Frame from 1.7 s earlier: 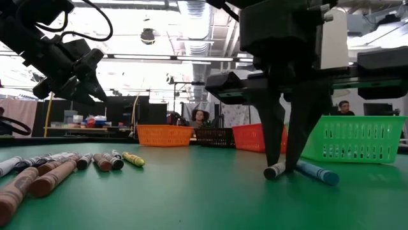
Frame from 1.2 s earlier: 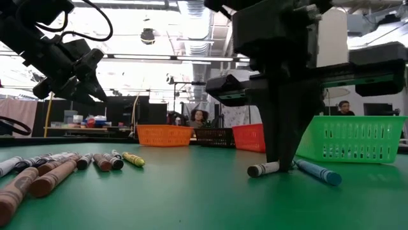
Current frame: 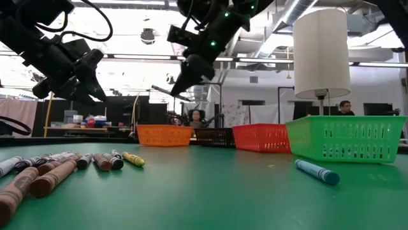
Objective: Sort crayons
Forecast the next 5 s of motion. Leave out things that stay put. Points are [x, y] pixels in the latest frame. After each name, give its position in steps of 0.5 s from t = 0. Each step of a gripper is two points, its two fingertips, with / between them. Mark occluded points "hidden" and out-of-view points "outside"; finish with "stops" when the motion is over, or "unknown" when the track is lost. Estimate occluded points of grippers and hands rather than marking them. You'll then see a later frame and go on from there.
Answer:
gray crayon: [171, 94] [171, 85] [175, 81] [177, 88] [177, 107] [177, 123] [178, 125] [177, 124] [175, 124] [172, 123] hidden
robot's right gripper: [172, 93]/[172, 93] [173, 84]/[173, 84] [178, 78]/[178, 78] [179, 86]/[179, 86] [175, 105]/[175, 105] [176, 122]/[176, 122] [177, 124]/[177, 124] [177, 123]/[177, 123] [174, 117]/[174, 117] [171, 114]/[171, 114] [174, 130]/[174, 130]

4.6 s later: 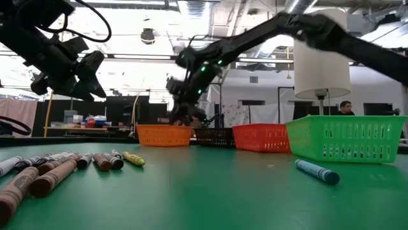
robot's left gripper: [96, 99]/[106, 96] [96, 100]/[106, 97] [92, 107]/[103, 103] stops
robot's right gripper: [171, 119]/[171, 119] [174, 131]/[174, 131] [174, 133]/[174, 133] [174, 134]/[173, 133] [170, 132]/[167, 130] [172, 105]/[170, 103] [196, 42]/[193, 42] [246, 13]/[240, 19] [281, 30]/[274, 36] [297, 68]/[284, 72] [338, 133]/[320, 133]

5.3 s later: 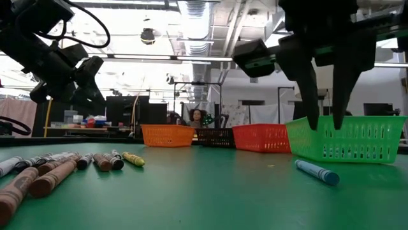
blue crayon: [317, 172] [317, 172] [317, 172] [316, 172] [314, 172] [304, 165] [257, 129] [231, 94] [235, 59] [277, 56] [335, 96]
robot's right gripper: [330, 128]/[313, 128] [328, 123]/[310, 123] [319, 146]/[301, 144] [317, 159]/[299, 156] [320, 186]/[313, 186] [299, 172]/[298, 171] [252, 130]/[252, 130] [229, 103]/[229, 103] [240, 65]/[240, 65] [281, 58]/[281, 58] [337, 97]/[337, 97]

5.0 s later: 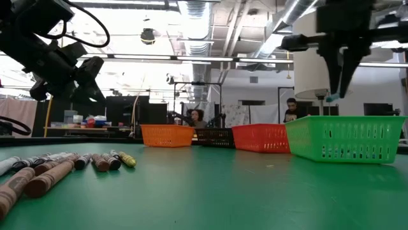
robot's left gripper: [95, 103]/[105, 100] [95, 102]/[105, 99] [95, 101]/[105, 98] [95, 101]/[105, 98] [95, 101]/[105, 98] [95, 101]/[105, 98] [96, 102]/[106, 99] [96, 103]/[107, 99] [97, 105]/[107, 101] [102, 107]/[112, 100] [104, 106]/[114, 99]
robot's right gripper: [337, 97]/[337, 97] [343, 111]/[343, 111] [332, 117]/[332, 117] [340, 144]/[340, 144] [330, 136]/[330, 136] [341, 137]/[329, 135] [300, 93]/[290, 92] [202, 48]/[203, 51] [160, 31]/[165, 40] [139, 96]/[147, 102] [142, 106]/[151, 111]

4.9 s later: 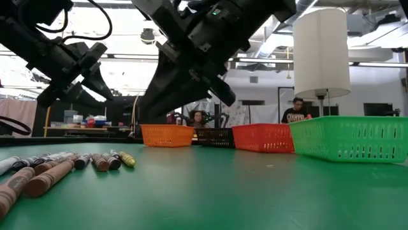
yellow crayon: [127, 159] [127, 159] [127, 159] [127, 159] [127, 159] [127, 159] [128, 159] [133, 158] [136, 157] [137, 157] [141, 157]
robot's right gripper: [142, 107]/[152, 112] [139, 71]/[148, 77] [133, 66]/[142, 73] [122, 139]/[133, 141] [128, 146]/[139, 145] [131, 146]/[142, 145] [119, 141]/[131, 141] [131, 151]/[142, 150] [139, 149]/[150, 148] [129, 147]/[139, 147] [136, 157]/[144, 156]

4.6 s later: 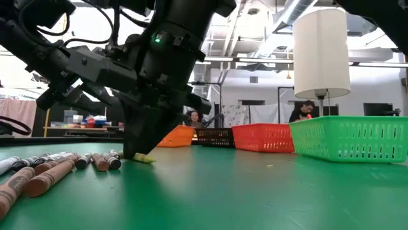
yellow crayon: [137, 157] [142, 157] [147, 157] [184, 113] [226, 57] [256, 45] [273, 19] [271, 72] [269, 115] hidden hidden
robot's right gripper: [127, 154]/[138, 154] [142, 158]/[147, 158] [147, 158]/[147, 157] [178, 110]/[178, 110] [232, 47]/[232, 47] [253, 56]/[253, 56] [270, 19]/[270, 19] [268, 69]/[268, 69] [262, 121]/[262, 121] [259, 146]/[260, 147] [259, 141]/[263, 142]

